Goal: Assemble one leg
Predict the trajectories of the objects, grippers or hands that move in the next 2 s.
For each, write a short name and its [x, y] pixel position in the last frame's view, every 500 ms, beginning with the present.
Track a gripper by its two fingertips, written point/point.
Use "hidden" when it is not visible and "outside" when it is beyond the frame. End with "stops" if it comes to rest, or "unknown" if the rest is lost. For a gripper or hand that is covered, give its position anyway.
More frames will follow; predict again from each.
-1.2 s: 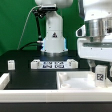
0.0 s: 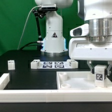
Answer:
white table leg with marker tags: [100, 76] [100, 77] [100, 77] [96, 77] [95, 77]
white square tabletop: [84, 81] [83, 81] [83, 81] [79, 81] [78, 81]
gripper: [96, 74]/[106, 74] [97, 73]/[103, 75] [100, 73]/[100, 75] [97, 73]/[95, 75] [99, 73]/[94, 77]

